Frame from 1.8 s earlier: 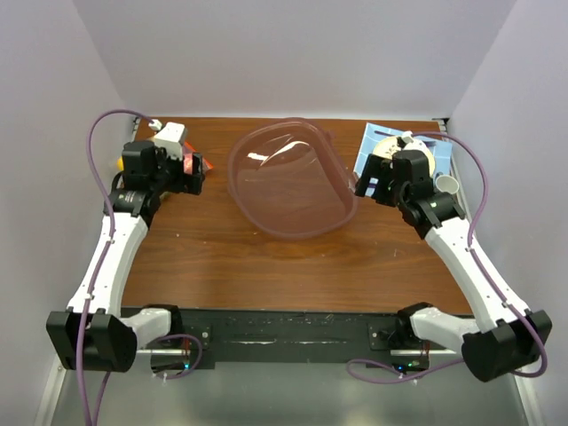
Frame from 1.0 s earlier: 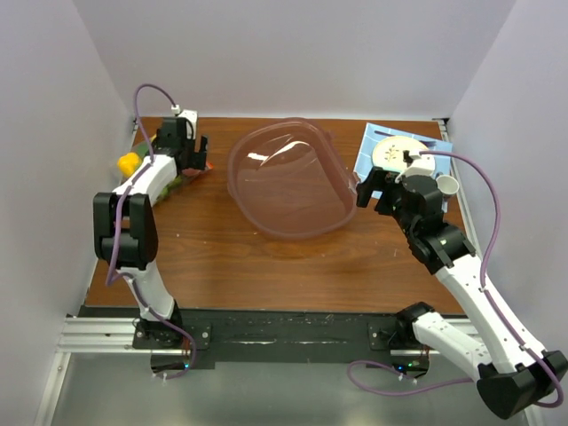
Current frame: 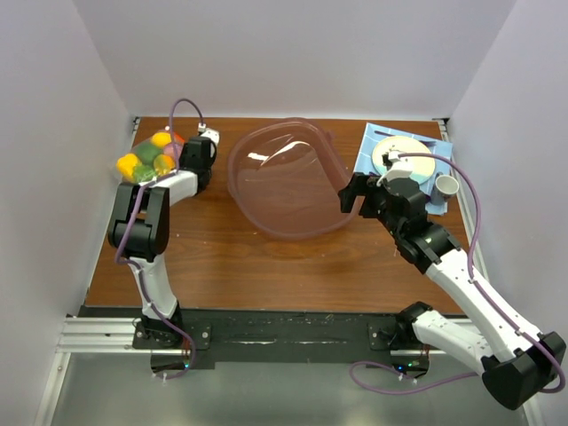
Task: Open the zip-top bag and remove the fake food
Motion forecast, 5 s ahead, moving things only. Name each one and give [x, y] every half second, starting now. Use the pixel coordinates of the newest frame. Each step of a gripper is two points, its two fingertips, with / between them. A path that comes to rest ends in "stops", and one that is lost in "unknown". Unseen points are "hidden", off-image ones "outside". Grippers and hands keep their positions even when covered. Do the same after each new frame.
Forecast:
clear zip-top bag of fake food: [158, 162] [173, 175] [185, 201] [189, 229] [195, 242] [189, 248] [203, 252] [222, 262] [227, 256] [226, 257] [226, 264]
robot's left gripper: [182, 167]/[195, 172] [186, 169]/[186, 169] [172, 196]/[172, 196] [174, 201]/[174, 201] [186, 218]/[186, 218] [181, 213]/[191, 227] [185, 196]/[202, 230] [208, 194]/[217, 232] [214, 204]/[221, 241] [210, 216]/[220, 243] [217, 217]/[226, 248]
robot's right gripper: [340, 192]/[370, 193] [338, 192]/[366, 192] [317, 196]/[343, 192] [246, 240]/[264, 213] [219, 251]/[230, 225] [217, 236]/[217, 236] [219, 230]/[219, 230] [233, 216]/[233, 216] [235, 222]/[235, 222] [232, 225]/[232, 225] [229, 225]/[229, 225]

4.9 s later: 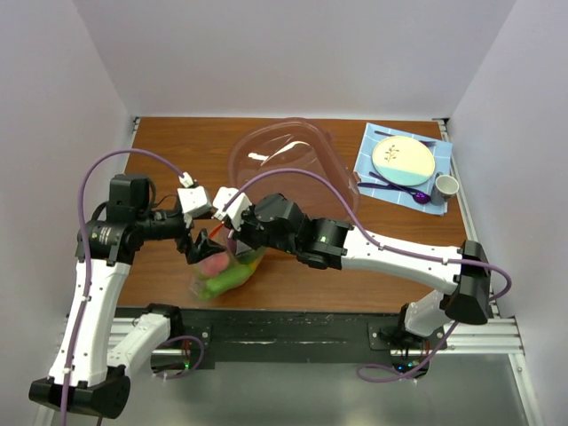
clear zip-top bag of fake food: [226, 264] [226, 261] [227, 256] [232, 251] [232, 247] [221, 243] [219, 251] [218, 251] [219, 254] stops
robot's left gripper: [216, 216]/[226, 246] [219, 217]/[226, 245] [218, 225]/[220, 229] [218, 226]/[218, 226] [216, 217]/[216, 217] [213, 214]/[213, 214] [213, 216]/[213, 216] [213, 219]/[213, 219] [216, 224]/[216, 224] [215, 225]/[215, 225] [214, 229]/[214, 229]
robot's right gripper: [230, 225]/[230, 225] [227, 225]/[227, 225] [227, 228]/[227, 227] [240, 225]/[263, 189] [292, 220]/[320, 198] [279, 219]/[300, 196] [271, 225]/[275, 217] [267, 230]/[271, 217] [268, 211]/[276, 196] [260, 229]/[262, 213] [270, 238]/[269, 222]

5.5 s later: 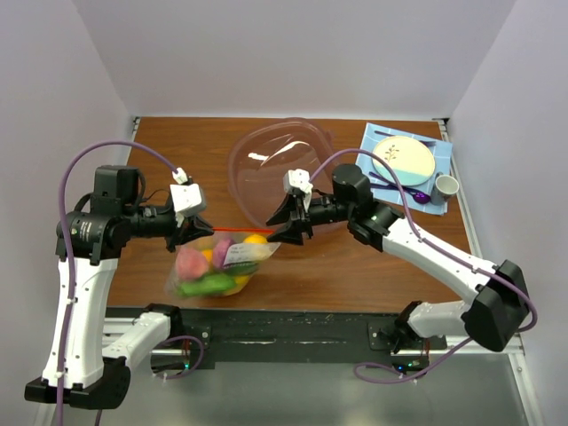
clear zip-top bag of fake food: [219, 262] [228, 261] [235, 261] [237, 261] [237, 259] [237, 258] [236, 260] [234, 262] [231, 266] stops
robot's left gripper: [214, 230]/[214, 230] [215, 230]/[215, 230] [223, 210]/[228, 239] [249, 220]/[251, 244] [247, 230]/[247, 234] [246, 234]/[246, 234] [245, 238]/[245, 238] [242, 239]/[242, 239] [243, 224]/[247, 249] [255, 224]/[257, 243] [256, 237]/[256, 237]
robot's right gripper: [267, 239]/[266, 224] [261, 233]/[261, 233] [259, 228]/[259, 228] [255, 236]/[255, 236] [255, 235]/[255, 235] [269, 228]/[277, 195] [279, 247]/[290, 219] [271, 233]/[273, 225] [264, 226]/[265, 222] [264, 229]/[264, 225] [263, 234]/[265, 221]

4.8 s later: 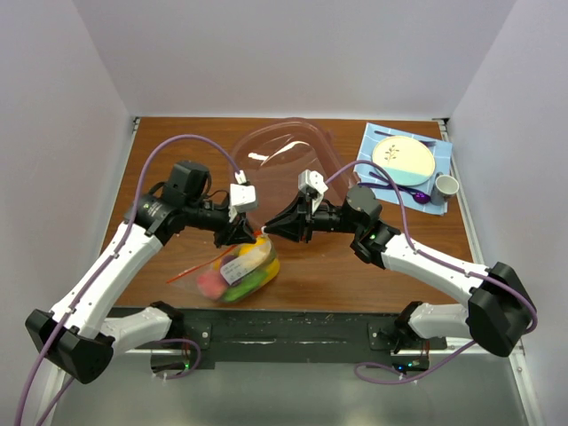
clear zip-top bag of fake food: [231, 269] [233, 264] [233, 264] [234, 264] [234, 264] [234, 264] [235, 263] [248, 259] [264, 254] [275, 251] [278, 255]
robot's left gripper: [257, 238]/[257, 240] [254, 231]/[254, 231] [254, 235]/[254, 235] [254, 235]/[254, 235] [254, 226]/[256, 243] [265, 214]/[266, 232] [265, 221]/[265, 225] [263, 221]/[263, 222] [255, 222]/[255, 224] [231, 232]/[231, 234] [219, 244]/[220, 246]
robot's right gripper: [264, 230]/[264, 225] [270, 241]/[274, 209] [262, 245]/[263, 218] [258, 238]/[257, 224] [257, 234]/[257, 234] [257, 234]/[257, 234] [256, 231]/[256, 231] [258, 228]/[258, 228] [285, 206]/[285, 206] [308, 208]/[308, 208] [314, 218]/[314, 218]

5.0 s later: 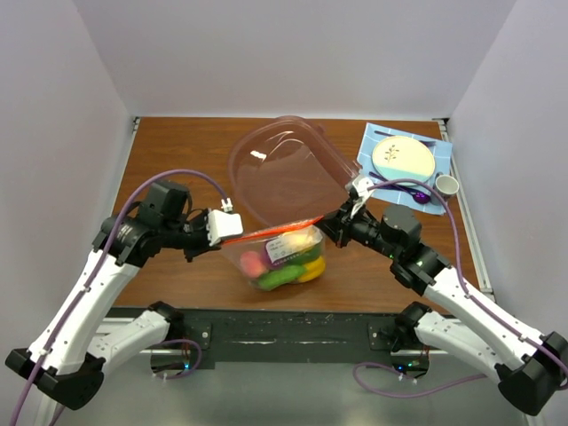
clear zip-top bag of fake food: [278, 255] [280, 256] [279, 257] [279, 257] [281, 257] [280, 256] [263, 252] [179, 247] [171, 230] [175, 182] [200, 209]
robot's left gripper: [219, 244]/[220, 246] [238, 229]/[241, 248] [257, 217]/[260, 234] [264, 220]/[266, 234] [266, 225]/[268, 237] [268, 228]/[268, 228] [255, 217]/[255, 217] [176, 209]/[176, 209] [138, 180]/[138, 180] [166, 173]/[166, 173] [196, 227]/[196, 227]
robot's right gripper: [314, 218]/[314, 218] [311, 222]/[311, 222] [311, 225]/[311, 225] [310, 227]/[310, 227] [309, 229]/[309, 229] [309, 233]/[309, 233] [307, 238]/[309, 233] [288, 241]/[294, 230] [271, 246]/[276, 238] [272, 239]/[279, 232] [256, 239]/[261, 235]

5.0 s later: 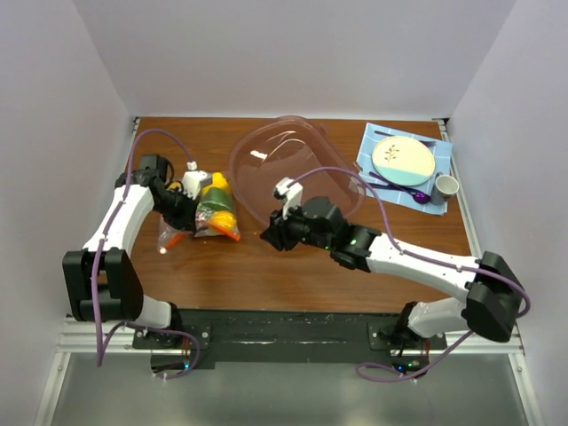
clear zip-top bag of fake food: [200, 209] [200, 212] [200, 216] [201, 219] [201, 220] [201, 221] [201, 222] [201, 223] [201, 224] [201, 235] [201, 236]
robot's left gripper: [195, 229]/[195, 229] [199, 216]/[199, 216] [197, 227]/[197, 227] [197, 231]/[197, 231] [197, 232]/[197, 232] [197, 232]/[197, 232] [197, 234]/[197, 234] stops
robot's right gripper: [260, 236]/[266, 231] [212, 260]/[215, 257] [185, 264]/[191, 248] [188, 261]/[190, 245] [188, 256]/[188, 243] [187, 253]/[187, 241] [185, 251]/[185, 243] [184, 247]/[183, 240] [184, 246]/[184, 246] [202, 270]/[202, 270] [222, 292]/[222, 284]

